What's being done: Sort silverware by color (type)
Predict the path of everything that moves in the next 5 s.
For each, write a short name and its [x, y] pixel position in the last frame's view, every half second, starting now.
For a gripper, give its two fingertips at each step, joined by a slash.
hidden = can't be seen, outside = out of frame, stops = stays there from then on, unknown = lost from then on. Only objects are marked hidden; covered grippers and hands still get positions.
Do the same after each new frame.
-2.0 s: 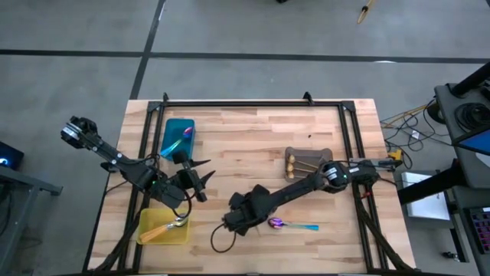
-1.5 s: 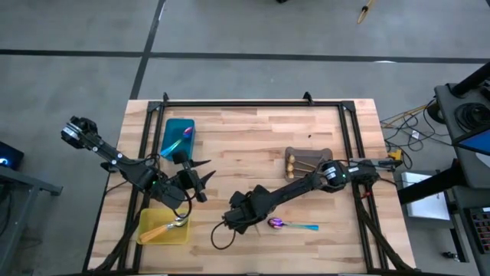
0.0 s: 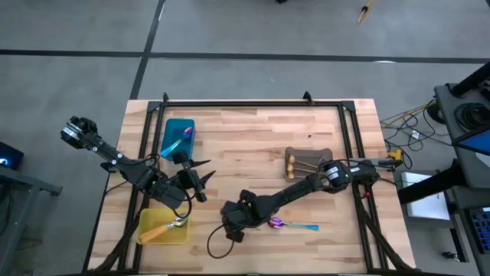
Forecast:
gold spoon: hidden hidden [237, 213] [242, 202] [275, 171] [305, 156] [307, 161] stops
robot's right gripper: [233, 219]/[235, 213] [240, 219]/[240, 216] [233, 214]/[233, 214] [237, 200]/[237, 199] [270, 171]/[270, 171] [293, 160]/[293, 159] [301, 161]/[301, 161] [301, 164]/[301, 164] [300, 164]/[300, 163] [300, 165]/[300, 163] [294, 163]/[295, 160]

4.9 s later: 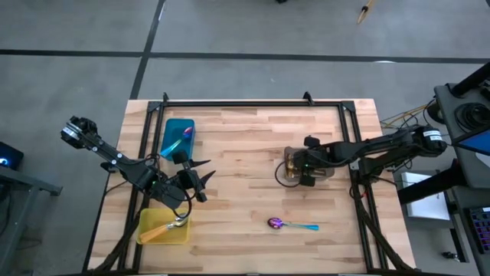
iridescent purple-blue spoon: [292, 225] [292, 225] [292, 225] [292, 225] [292, 225] [292, 225] [292, 226] [286, 222] [272, 211] [258, 201] [251, 199]
robot's left gripper: [211, 161]/[215, 170] [214, 170]/[218, 179] [228, 194]/[230, 203] [238, 197]/[240, 207] [239, 196]/[241, 207] [239, 197]/[241, 207] [239, 197]/[241, 207] [239, 196]/[241, 207] [239, 196]/[241, 206] [242, 196]/[244, 206] [247, 186]/[251, 195]
robot's right gripper: [298, 165]/[298, 161] [280, 164]/[281, 162] [286, 194]/[286, 192] [288, 211]/[288, 204] [289, 231]/[288, 224] [287, 232]/[286, 225] [286, 230]/[285, 227] [282, 227]/[282, 227] [265, 218]/[265, 218] [253, 200]/[253, 199] [243, 191]/[243, 191]

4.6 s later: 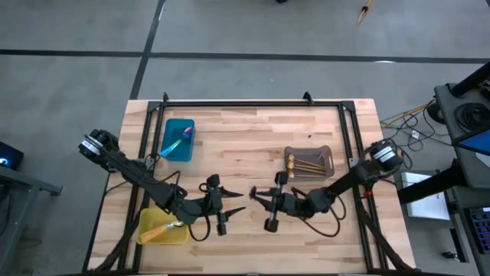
iridescent purple-blue spoon: [256, 199] [250, 199] [244, 199] [234, 211] [230, 214] [228, 212] [226, 202] [226, 187] [228, 169] [229, 153] [231, 146]
robot's left gripper: [243, 195]/[245, 206] [248, 185]/[252, 193] [252, 192]/[252, 192] [246, 202]/[246, 202] [242, 205]/[242, 205] [241, 204]/[241, 204] [242, 191]/[242, 191] [237, 176]/[237, 176] [238, 149]/[238, 149] [239, 145]/[239, 145] [233, 136]/[236, 142]
robot's right gripper: [251, 195]/[251, 195] [241, 189]/[242, 189] [240, 187]/[240, 187] [240, 188]/[240, 188] [255, 201]/[255, 200] [240, 216]/[238, 206] [231, 209]/[229, 201] [225, 187]/[225, 187] [224, 161]/[224, 159] [223, 157]/[223, 156] [223, 147]/[223, 147]

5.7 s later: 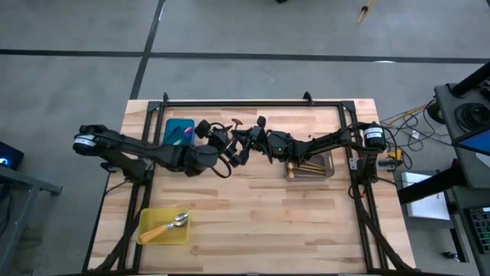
iridescent purple-blue spoon: [234, 136] [232, 137] [232, 139] [228, 139] [218, 134] [208, 130] [193, 128] [177, 126] [177, 133] [176, 140] [176, 142]
robot's left gripper: [232, 126]/[240, 133] [235, 126]/[240, 131] [236, 128]/[238, 131] [237, 130]/[238, 131] [232, 129]/[232, 129] [213, 122]/[213, 122] [187, 122]/[187, 122] [177, 124]/[177, 124] [175, 132]/[175, 132] [175, 138]/[175, 138] [175, 137]/[175, 137]
robot's right gripper: [231, 131]/[231, 131] [230, 132]/[230, 132] [230, 133]/[230, 133] [230, 133]/[230, 133] [230, 135]/[231, 131] [233, 134]/[236, 128] [240, 134]/[242, 128] [249, 135]/[251, 130] stops

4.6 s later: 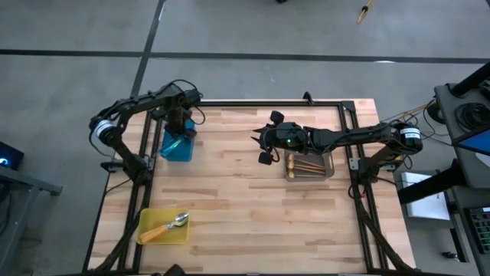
robot's left gripper: [175, 139]/[175, 139] [175, 137]/[175, 137] [174, 135]/[176, 136] [174, 138]/[176, 139] [213, 149]/[214, 152] [214, 180]/[215, 183] [216, 188]/[216, 190] [213, 173]/[213, 173] [203, 166]/[203, 166] [196, 162]/[196, 162] [194, 159]/[194, 159]
robot's right gripper: [251, 136]/[252, 131] [251, 136]/[252, 131] [251, 136]/[252, 131] [251, 136]/[253, 132] [251, 137]/[252, 133] [253, 171]/[253, 167] [256, 182]/[255, 178] [262, 174]/[261, 169] [275, 163]/[275, 158] [286, 160]/[285, 155] [300, 159]/[300, 154]

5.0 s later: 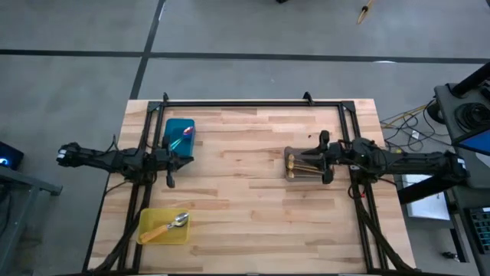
robot's left gripper: [194, 159]/[194, 159] [193, 159]/[193, 159] [190, 146]/[190, 146] stops
robot's right gripper: [300, 159]/[300, 154] [305, 156]/[306, 151] [307, 155]/[307, 150] [309, 152]/[310, 147] [309, 152]/[309, 148] [310, 143]/[312, 139] [309, 148]/[310, 143] stops

